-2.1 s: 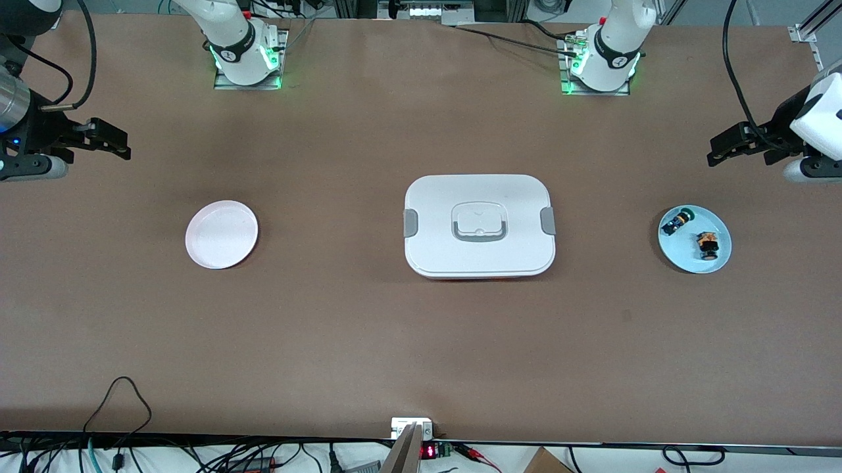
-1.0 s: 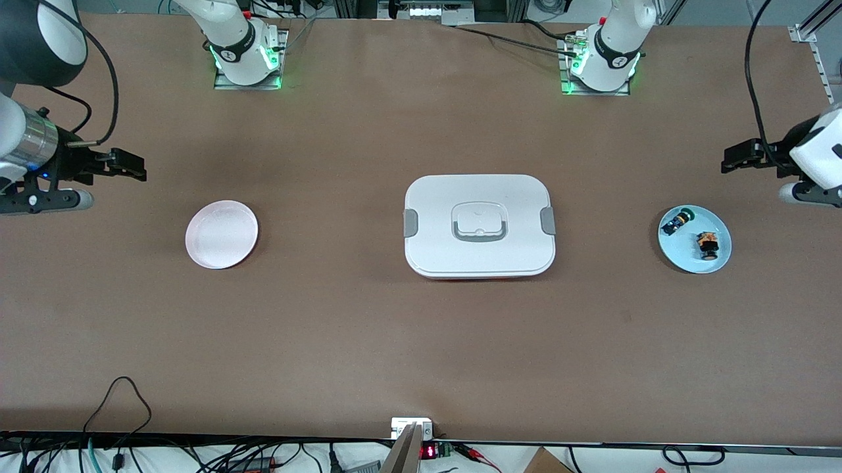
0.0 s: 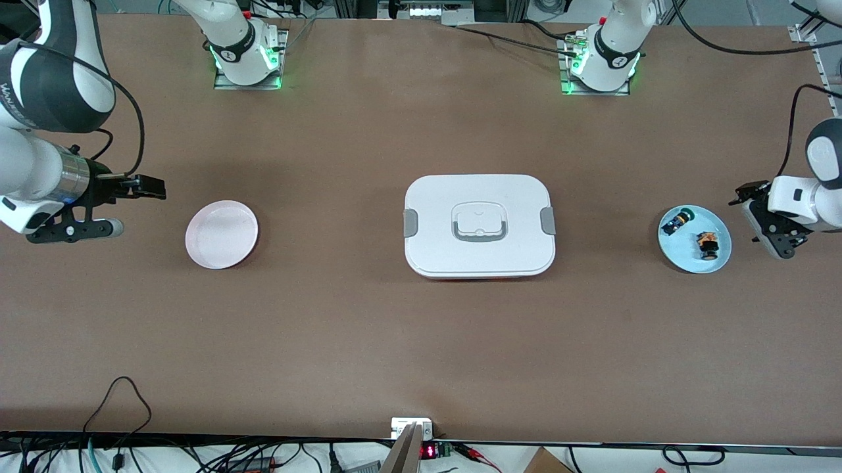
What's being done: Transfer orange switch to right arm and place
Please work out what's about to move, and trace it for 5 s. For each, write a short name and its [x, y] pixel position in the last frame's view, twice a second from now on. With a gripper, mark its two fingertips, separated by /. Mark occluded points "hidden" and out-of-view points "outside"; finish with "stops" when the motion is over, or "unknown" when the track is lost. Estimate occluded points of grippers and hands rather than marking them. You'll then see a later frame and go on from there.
orange and black switch: [708, 246] [708, 246] [708, 246] [708, 246] [708, 246] [707, 247] [718, 242] [704, 229] [623, 205] [512, 183] [424, 173]
robot's left gripper: [732, 205]/[753, 238] [719, 220]/[731, 255] [711, 232]/[719, 266] [708, 233]/[715, 266] [706, 232]/[713, 264] [703, 237]/[708, 263] [713, 232]/[716, 258] [705, 216]/[703, 245] [635, 185]/[624, 217] [491, 162]/[475, 196] [391, 151]/[381, 191]
robot's right gripper: [116, 198]/[161, 194] [106, 201]/[153, 197] [110, 201]/[158, 197] [115, 200]/[162, 194] [119, 196]/[160, 191] [165, 188]/[192, 178] [213, 185]/[226, 174] [246, 181]/[246, 173] [269, 184]/[259, 179] [295, 181]/[282, 179] [320, 176]/[310, 175]

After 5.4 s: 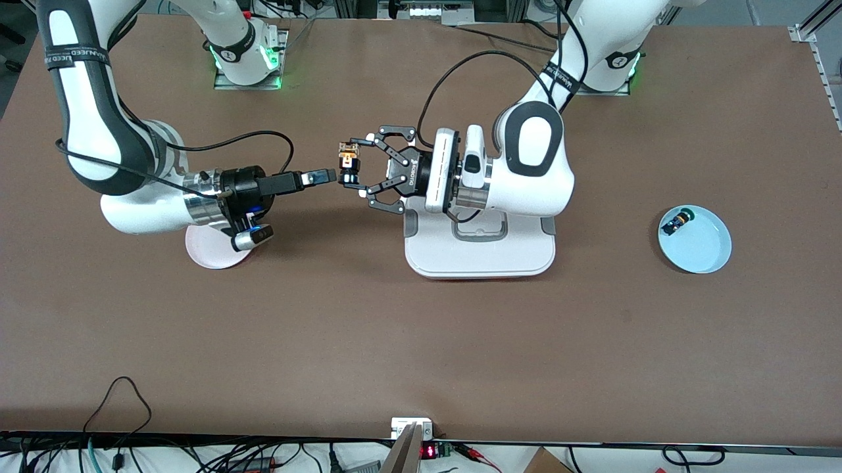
orange and black switch: [349, 164] [345, 166] [341, 167] [340, 168] [343, 171] [344, 171] [345, 173] [345, 173] [345, 173] [341, 174] [334, 175]
robot's left gripper: [349, 141]/[344, 180] [346, 143]/[341, 182] [341, 144]/[337, 183] [340, 144]/[336, 183] [342, 148]/[339, 186] [342, 148]/[339, 187] [344, 150]/[341, 188] [344, 150]/[341, 188] [344, 150]/[341, 189] [364, 160]/[362, 212] [456, 181]/[446, 232]
robot's right gripper: [335, 174]/[328, 175] [340, 171]/[334, 174] [346, 167]/[340, 171] [346, 170]/[341, 175] [344, 164]/[339, 169] stops

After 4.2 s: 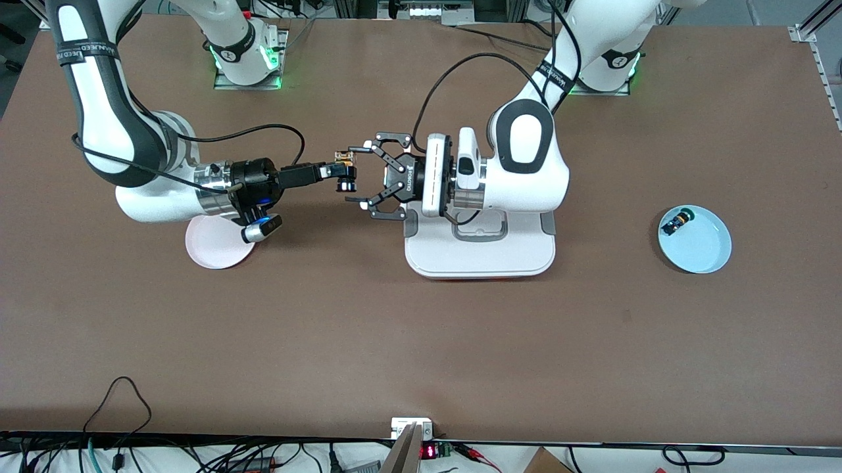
orange and black switch: [345, 173] [338, 175] [331, 176] [322, 176] [307, 176] [284, 178] [254, 183] [231, 200] [215, 215] [213, 223] [218, 230]
robot's left gripper: [348, 150]/[345, 195] [389, 167]/[384, 219] [501, 183]/[488, 233] [602, 188]/[588, 235] [709, 207]/[714, 254] [802, 186]/[833, 233] [795, 158]/outside [732, 159]/[788, 167] [697, 173]/[750, 178] [717, 185]/[773, 188] [727, 177]/[784, 174]
robot's right gripper: [348, 166]/[346, 168] [348, 165]/[345, 167] [338, 170]/[335, 171] [326, 171]/[327, 170] [305, 173]/[310, 169] [281, 176]/[288, 167] [246, 186]/[255, 174] [212, 208]/[220, 193] [203, 225]/[209, 209] [197, 233]/[202, 217] [209, 242]/[213, 226]

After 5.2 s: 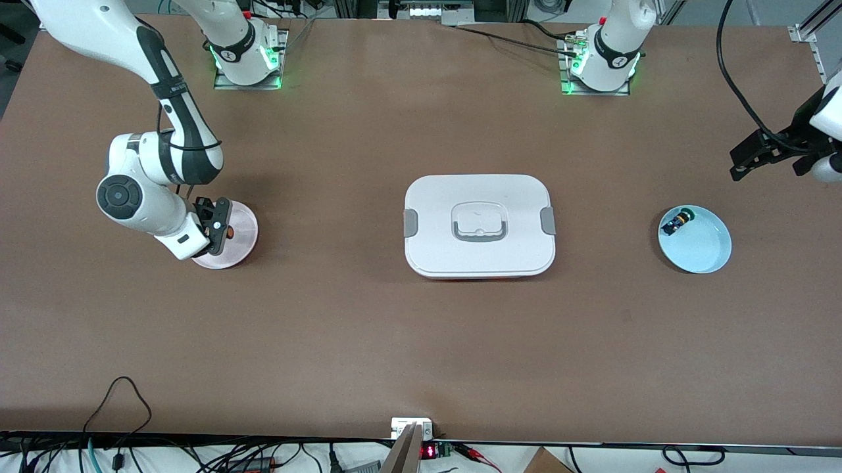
robot's left gripper: [735, 176]/[793, 172] [725, 181]/[783, 178] [720, 184]/[778, 181] [705, 182]/[762, 181] [704, 178]/[761, 178] stops
robot's right gripper: [211, 242]/[214, 227] [209, 240]/[212, 225] [214, 239]/[218, 224] [215, 239]/[219, 223] [197, 251]/[210, 219] [178, 244]/[205, 217] [169, 223]/[205, 211] [152, 195]/[193, 191] [85, 199]/[134, 198] [66, 196]/[117, 197] [60, 181]/[111, 182]

